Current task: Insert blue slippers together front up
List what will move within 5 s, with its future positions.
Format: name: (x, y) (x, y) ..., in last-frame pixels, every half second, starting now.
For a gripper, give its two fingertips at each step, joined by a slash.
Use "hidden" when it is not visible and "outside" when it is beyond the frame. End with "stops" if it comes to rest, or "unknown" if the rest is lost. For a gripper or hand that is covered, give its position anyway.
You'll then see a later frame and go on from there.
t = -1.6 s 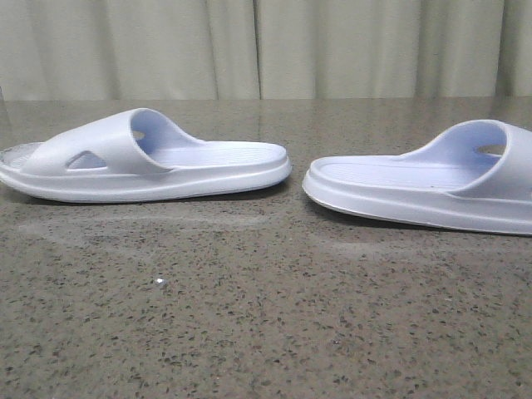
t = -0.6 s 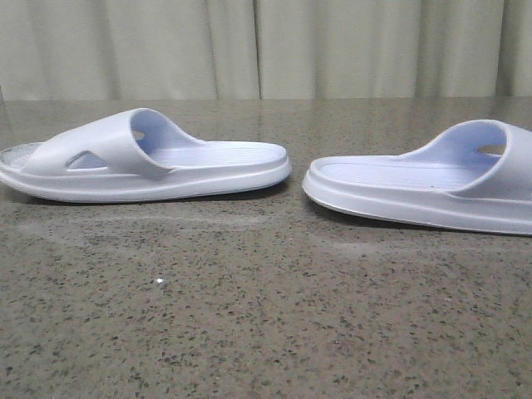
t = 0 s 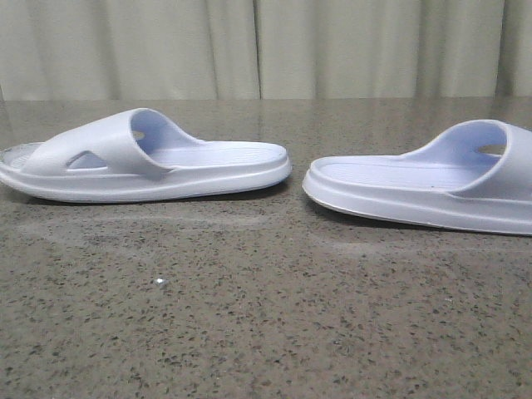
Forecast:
left gripper: outside outside outside outside outside outside outside (27, 104)/(0, 179) (37, 116)/(0, 190) (52, 119)/(1, 196) (57, 128)/(8, 193)

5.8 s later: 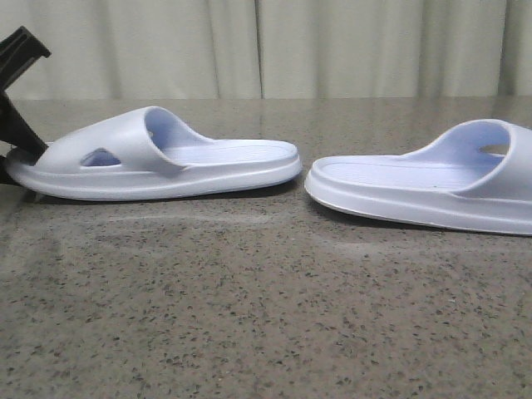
pale blue slipper: (152, 160) (148, 153) (145, 134) (144, 99) (143, 64) (142, 52) (140, 55) stops
pale blue slipper: (442, 183) (442, 183) (442, 183) (442, 183) (442, 183) (442, 183) (442, 183) (442, 183) (436, 182) (434, 180) (431, 179)
left gripper: (50, 156)/(28, 185) (43, 139)/(22, 166) (38, 128)/(18, 155) outside outside outside outside outside outside outside outside

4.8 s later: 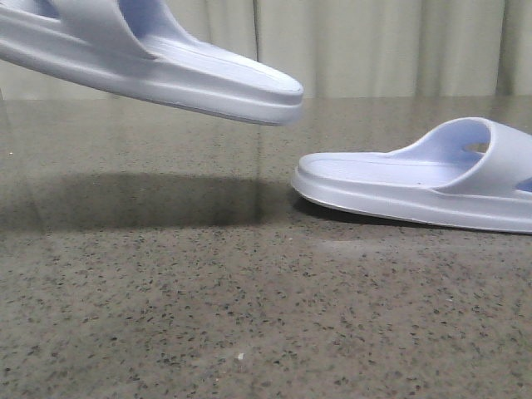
pale blue slipper: (138, 57) (139, 55) (144, 48) (173, 35) (217, 21) (261, 7) (270, 17) (297, 18) (325, 10) (295, 16) (258, 23)
pale blue slipper: (433, 180) (436, 162) (422, 62) hidden hidden hidden hidden hidden hidden hidden hidden

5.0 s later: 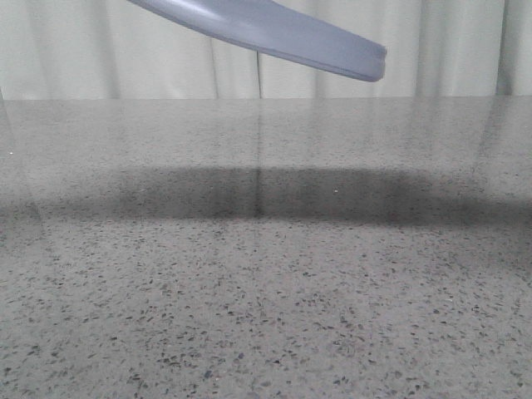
pale blue slipper: (258, 23) (237, 39) (221, 57) (221, 107) (226, 137) (228, 143) (228, 155) (228, 162) stops
pale blue slipper: hidden (374, 12) (367, 22) (352, 70) (347, 98) (350, 103) (352, 117) (347, 120) stops
left gripper: outside outside (105, 7)/(81, 29) (116, 56)/(93, 76) (126, 93)/(104, 112) (127, 97)/(104, 121) (126, 96)/(96, 133) (105, 96)/(73, 131) outside outside outside

